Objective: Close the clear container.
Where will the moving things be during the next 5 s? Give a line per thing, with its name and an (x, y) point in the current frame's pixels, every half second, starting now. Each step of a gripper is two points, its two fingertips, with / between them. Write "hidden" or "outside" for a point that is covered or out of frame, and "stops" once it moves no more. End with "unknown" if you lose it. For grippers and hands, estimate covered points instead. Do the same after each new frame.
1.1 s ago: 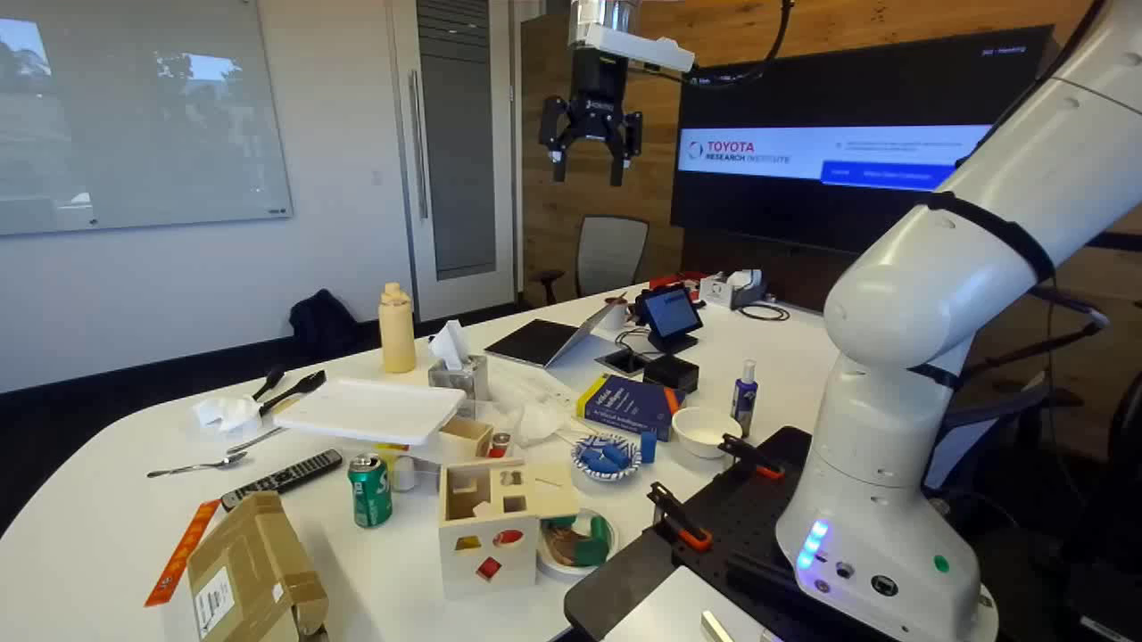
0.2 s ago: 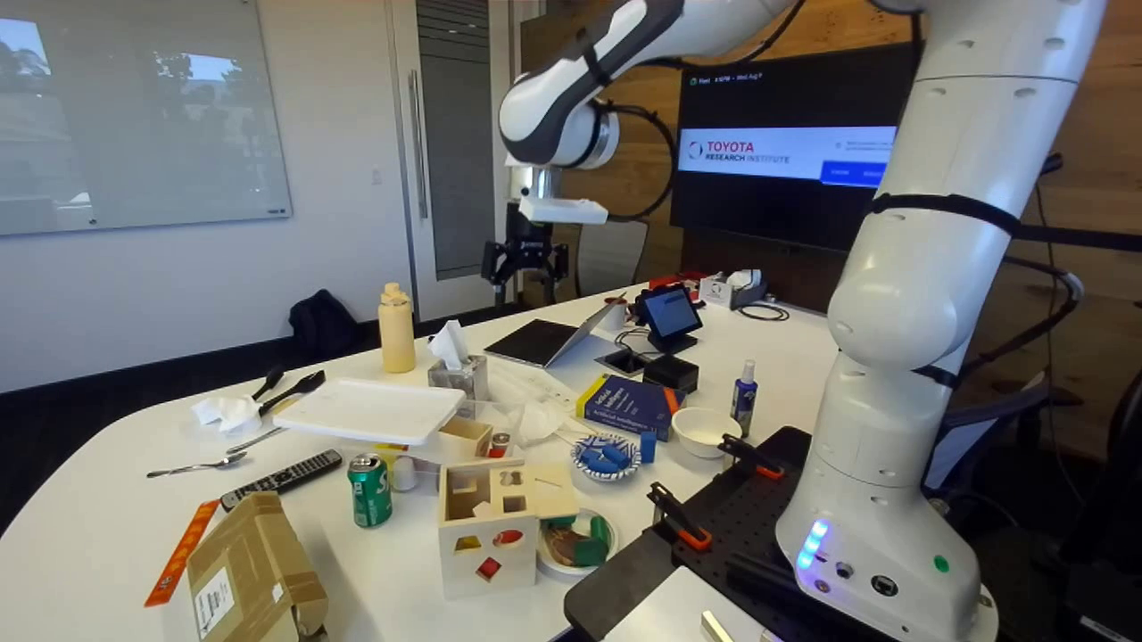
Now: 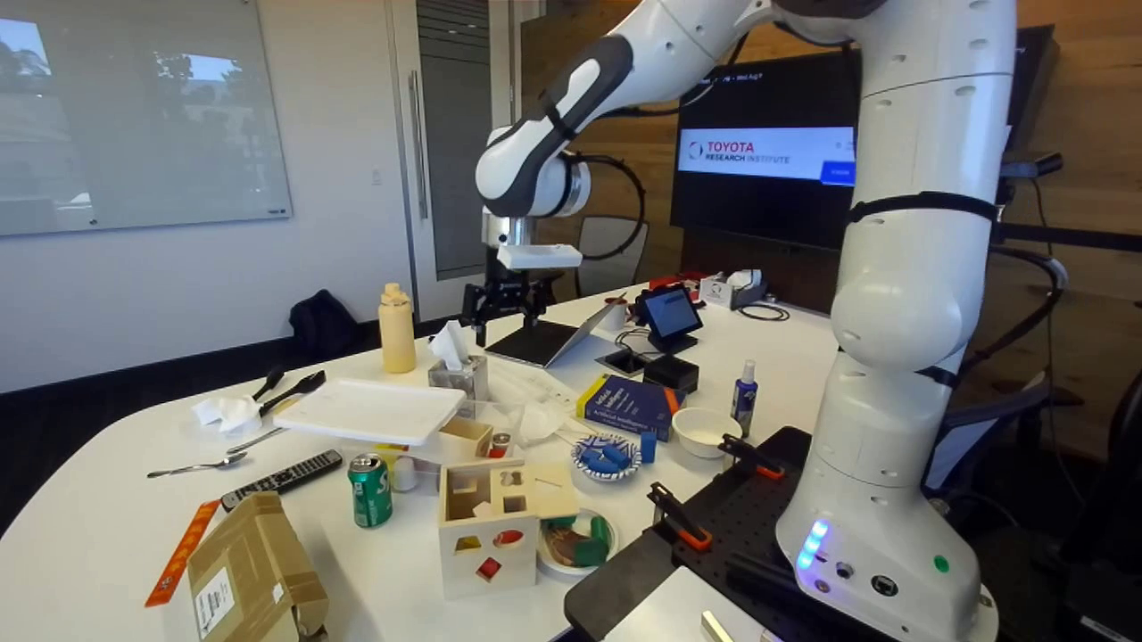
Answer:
gripper: (525, 337)/(483, 343) (480, 367)/(441, 380) (462, 383)/(424, 396) (452, 400)/(416, 415) (445, 406)/(408, 421) (445, 410)/(408, 426) (457, 419)/(421, 436) (462, 418)/(426, 435) (478, 415)/(442, 432) (468, 406)/(430, 420) (463, 407)/(424, 418)

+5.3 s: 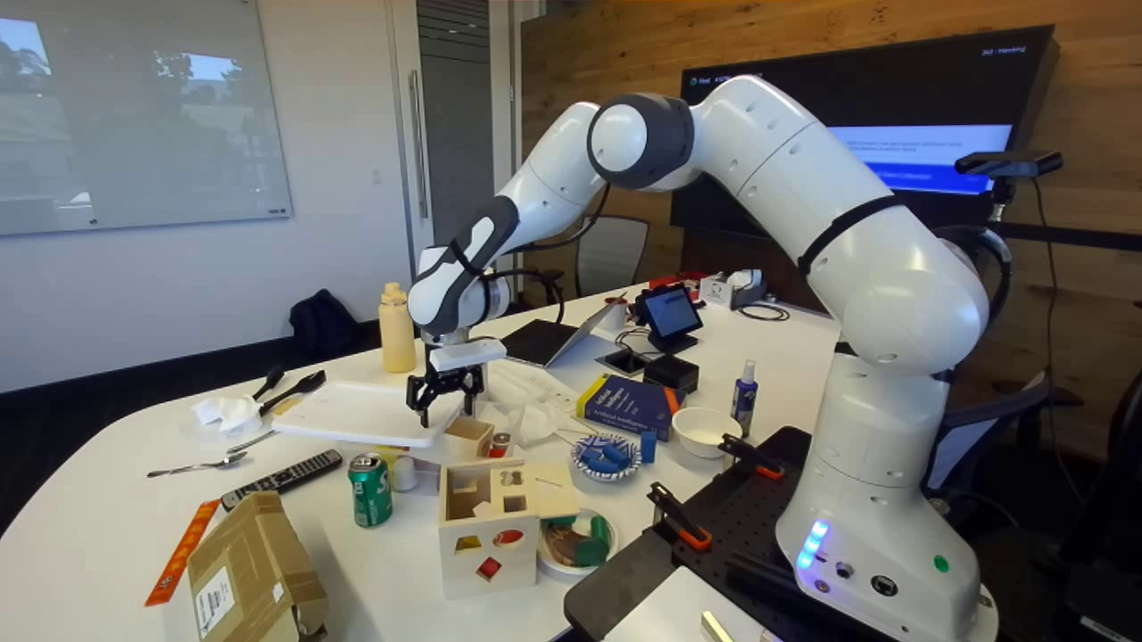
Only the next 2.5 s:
translucent white container lid: (369, 414) (369, 415) (379, 416) (402, 417) (428, 421) (433, 423)
gripper: (466, 413)/(426, 424) (469, 417)/(430, 428) (480, 422)/(440, 434) (506, 422)/(466, 435) (532, 425)/(492, 440) (548, 430)/(508, 446)

